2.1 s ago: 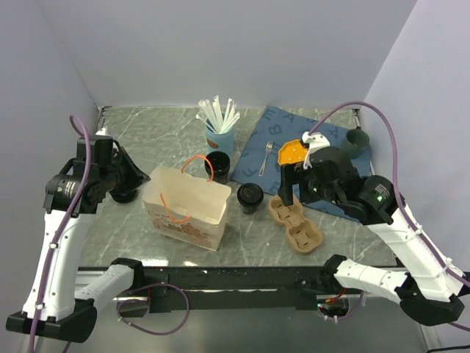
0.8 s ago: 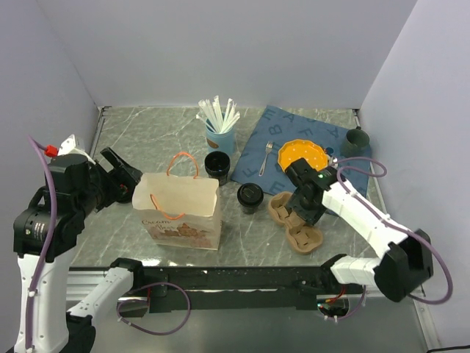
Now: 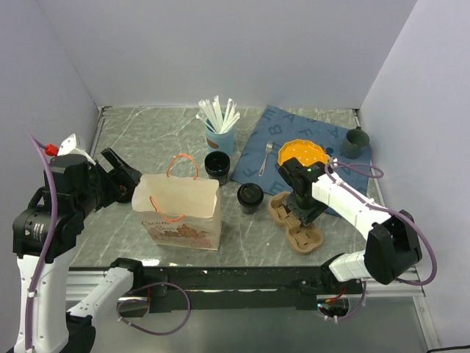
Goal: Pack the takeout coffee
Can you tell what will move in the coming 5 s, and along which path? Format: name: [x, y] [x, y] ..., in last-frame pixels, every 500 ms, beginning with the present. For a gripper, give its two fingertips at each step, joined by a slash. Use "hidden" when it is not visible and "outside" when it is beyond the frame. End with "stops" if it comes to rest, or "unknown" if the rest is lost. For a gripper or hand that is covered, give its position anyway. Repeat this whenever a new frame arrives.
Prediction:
robot's left gripper: [114, 189]/[139, 172] [113, 189]/[138, 173] [112, 189]/[138, 173] [113, 190]/[138, 173] [115, 195]/[141, 179] [117, 197]/[142, 181] stops
robot's right gripper: [291, 213]/[303, 226] [291, 215]/[300, 225] [293, 216]/[300, 224] [298, 212]/[305, 219] [300, 198]/[310, 205] [294, 211]/[308, 222] [293, 213]/[305, 224] [292, 217]/[303, 227] [294, 218]/[302, 226] stops

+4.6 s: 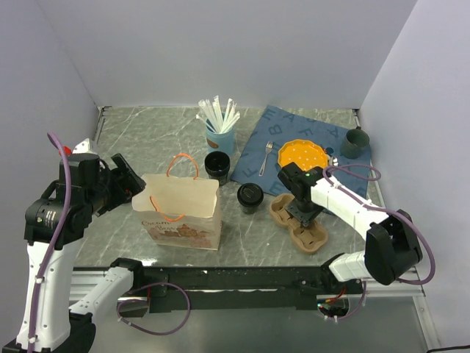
paper bag with orange handles: [179, 211] [179, 211] [179, 211] [179, 211] [182, 212] [184, 215] [184, 216] [185, 215] [189, 215] [196, 216] [200, 217]
cardboard cup carrier: [299, 223] [299, 223] [300, 210] [273, 172] [220, 155] [186, 165] [181, 180] [188, 190] [191, 197] [195, 201] [199, 202]
robot's left gripper: [117, 198]/[143, 182] [117, 199]/[143, 184] [116, 199]/[142, 183] [120, 205]/[142, 192] [139, 201]/[144, 198] [143, 210]/[155, 201] [134, 209]/[145, 200] [138, 208]/[146, 201] [124, 207]/[139, 195] [129, 207]/[139, 199] [147, 206]/[156, 200]
robot's right gripper: [295, 218]/[303, 226] [296, 218]/[304, 225] [297, 212]/[306, 219] [277, 167]/[286, 173] [215, 150]/[223, 156] [184, 165]/[193, 170] [179, 183]/[189, 186] [185, 190]/[197, 192] [185, 196]/[197, 197] [194, 202]/[206, 202] [193, 203]/[205, 203]

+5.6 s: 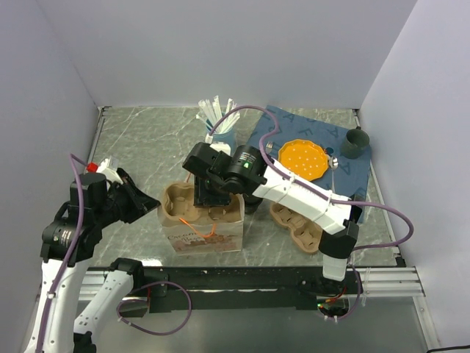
paper bag with orange handles: [202, 218] [203, 221] [202, 225] [203, 227] [208, 228] [210, 231] [206, 231] [194, 226] [194, 225] [192, 222] [191, 220]
cardboard cup carrier: [202, 204] [201, 207] [201, 210] [202, 213] [206, 217] [208, 222] [205, 230] [199, 232] [199, 232] [196, 230] [195, 228]
robot's left gripper: [158, 202]/[159, 202] [161, 204]/[161, 204] [159, 208]/[159, 208] [158, 208]/[158, 208] [161, 207]/[161, 207] [165, 211]/[165, 211] [162, 211]/[162, 211] [151, 205]/[158, 201] [145, 209]/[158, 202] [151, 198]/[151, 197] [141, 204]/[157, 196]
robot's right gripper: [197, 204]/[210, 204] [193, 205]/[206, 204] [195, 210]/[208, 209] [200, 213]/[212, 211] [204, 216]/[216, 215] [205, 225]/[221, 222] [200, 224]/[222, 220] [194, 214]/[217, 210] [197, 209]/[219, 203] [217, 190]/[240, 187] [246, 186]/[275, 185]

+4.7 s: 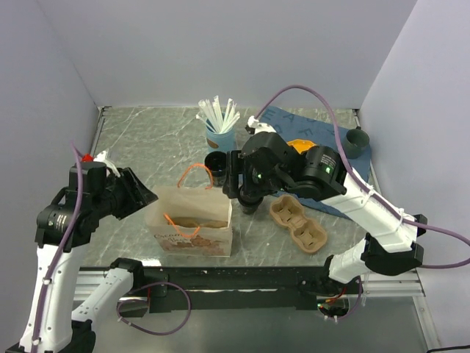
paper bag with orange handles: [191, 221] [191, 220] [191, 219] [191, 215] [191, 209] [187, 193] stops
cardboard cup carrier: [195, 229] [195, 228] [195, 228] [195, 226] [194, 218] [193, 198] stops
robot's left gripper: [143, 204]/[156, 196] [143, 204]/[157, 197] [154, 197]/[155, 196] [154, 194]/[154, 194] [155, 189]/[155, 189] [131, 172]/[148, 163] [131, 197]/[145, 190] [138, 190]/[146, 186] [141, 188]/[152, 183] [141, 174]/[151, 169] [143, 180]/[150, 177]
robot's right gripper: [225, 189]/[249, 186] [251, 184]/[279, 183] [242, 186]/[267, 182] [224, 193]/[243, 190] [229, 185]/[229, 185] [220, 169]/[220, 169] [222, 175]/[222, 175] [224, 177]/[224, 177] stops

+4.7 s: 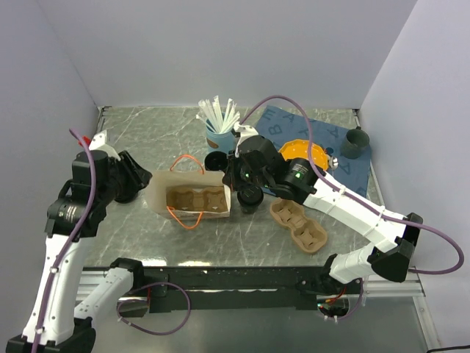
paper bag with orange handles: [188, 195] [188, 196] [190, 194] [195, 200] [196, 207] [195, 212] [195, 216] [194, 218] [193, 219] [197, 213] [197, 209]
cardboard cup carrier: [195, 199] [195, 199] [190, 201] [190, 204] [189, 206] [188, 207] [188, 210] [187, 212] [187, 214] [190, 214] [190, 215]
black lidded coffee cup: [250, 198] [250, 198] [250, 198] [250, 198] [250, 198] [250, 198] [250, 199] [251, 198] [256, 194] [255, 184] [238, 191]
robot's left gripper: [140, 178]/[150, 173] [147, 180]/[149, 179] [152, 187]/[152, 187] [157, 194]/[157, 194] [157, 195]/[157, 195] [156, 199]/[156, 199] [157, 204]/[157, 204] [156, 210]/[156, 210] [156, 212]/[156, 212] [162, 211]/[162, 211] [166, 209]/[166, 209]
robot's right gripper: [224, 180]/[224, 180] [223, 181]/[223, 181] [223, 181]/[245, 173] [249, 170]/[275, 166] [245, 190]/[268, 185] [241, 191]/[263, 186] [242, 195]/[264, 190] [243, 195]/[262, 191] [246, 194]/[265, 189] [257, 180]/[277, 172] [244, 201]/[258, 181]

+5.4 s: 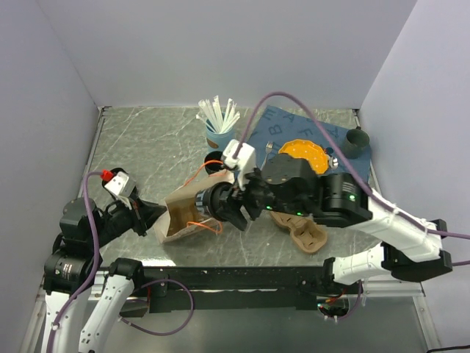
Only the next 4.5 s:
paper bag with orange handles: [195, 207] [194, 206] [198, 196] [198, 194] [200, 191] [206, 192] [212, 194] [213, 196] stops
cardboard cup carrier: [192, 214] [195, 209] [201, 200] [200, 195] [201, 191] [207, 191] [212, 191] stops
black lidded coffee cup: [216, 201] [217, 201] [226, 204] hidden hidden hidden hidden hidden [219, 194] [221, 196]
black open cup: [217, 167] [217, 167] [217, 167] [217, 167] [221, 156] stops
robot's left gripper: [166, 206]/[166, 206] [166, 191]/[166, 191] [174, 180]/[174, 180] [172, 183]/[172, 183] [172, 183]/[172, 183] [174, 184]/[174, 184] [179, 187]/[179, 187] [182, 193]/[182, 193] [180, 192]/[180, 192] [179, 190]/[179, 190]
robot's right gripper: [218, 210]/[231, 187] [219, 211]/[230, 187] [230, 218]/[240, 194] [214, 219]/[222, 196] [207, 207]/[216, 185] [201, 201]/[211, 178] [212, 209]/[217, 187] [218, 206]/[221, 185] [219, 205]/[220, 183] [225, 207]/[224, 187]

